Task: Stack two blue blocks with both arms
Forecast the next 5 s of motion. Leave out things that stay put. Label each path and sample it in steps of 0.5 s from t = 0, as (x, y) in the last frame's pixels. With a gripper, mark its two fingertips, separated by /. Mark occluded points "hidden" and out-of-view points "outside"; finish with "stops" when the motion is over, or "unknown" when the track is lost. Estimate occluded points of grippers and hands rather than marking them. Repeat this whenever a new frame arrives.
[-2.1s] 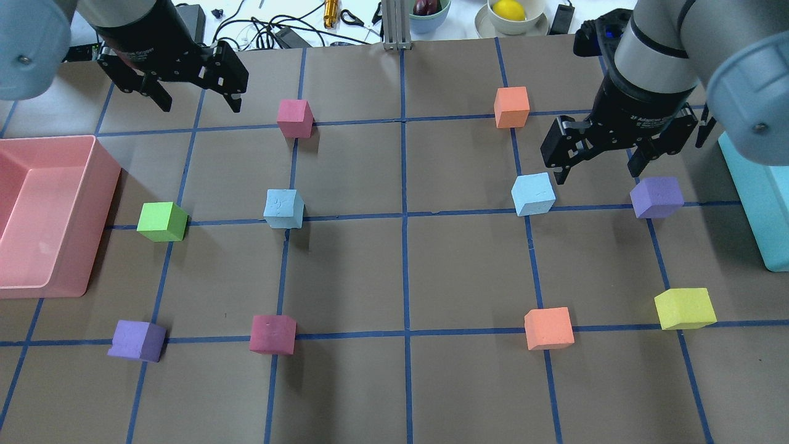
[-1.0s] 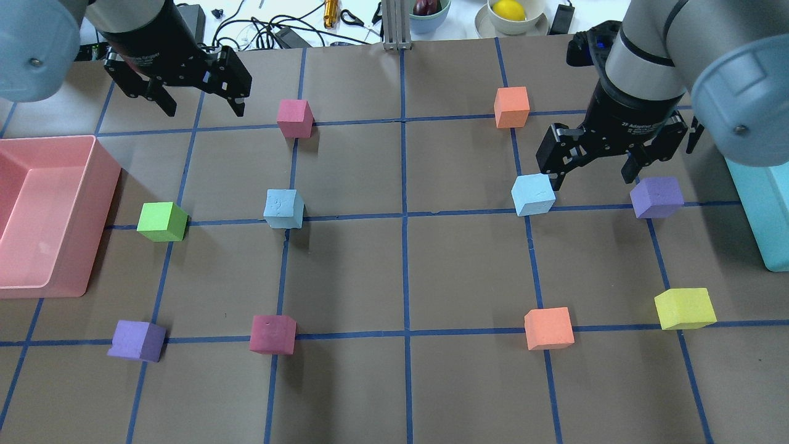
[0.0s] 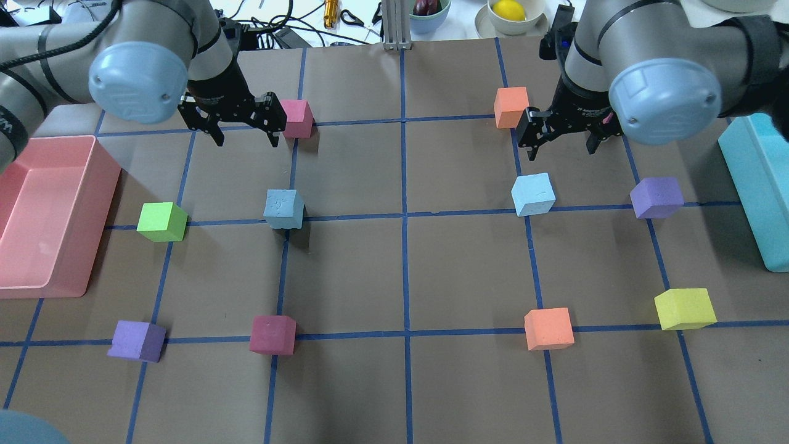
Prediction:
light blue block: (284, 208) (284, 208) (284, 208) (284, 208) (284, 208) (284, 209) (285, 210) (285, 210) (286, 207) (293, 209) (301, 210)
light blue block: (533, 194) (533, 194) (533, 194) (533, 194) (533, 194) (526, 192) (488, 204) (418, 242) (403, 283) stops
robot's left gripper: (224, 141)/(274, 141) (240, 174)/(286, 174) (249, 197)/(293, 197) (259, 208)/(301, 207) (268, 205)/(308, 203) (272, 206)/(303, 204) (270, 206)/(304, 205) (272, 207)/(303, 205) (277, 205)/(299, 204) (274, 198)/(297, 197) (268, 199)/(293, 197)
robot's right gripper: (534, 155)/(589, 149) (527, 166)/(575, 161) (523, 185)/(568, 182) (515, 189)/(559, 187) (513, 195)/(555, 193) (519, 194)/(545, 193) (469, 200)/(496, 203) (398, 251)/(426, 254) (391, 285)/(419, 287) (388, 287)/(424, 290) (395, 262)/(443, 268)

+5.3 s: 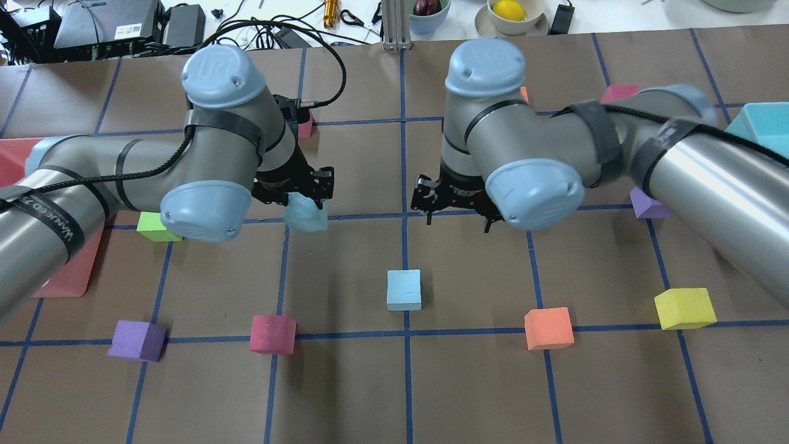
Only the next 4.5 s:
light blue block: (306, 211) (368, 249) (395, 273) (399, 280) stops
robot's left gripper: (294, 207)/(319, 205) (360, 239)/(387, 236) (383, 273)/(409, 270) (386, 273)/(413, 270) (388, 273)/(414, 270) (382, 277)/(421, 272) (380, 260)/(430, 253) (320, 195)/(374, 191) (201, 145)/(261, 144) (146, 121)/(212, 118)
robot's right gripper: (434, 221)/(486, 228) (509, 172)/(567, 180) (542, 179)/(607, 184) (555, 171)/(622, 175) (558, 165)/(625, 167) (565, 162)/(633, 164) (558, 162)/(625, 165) stops

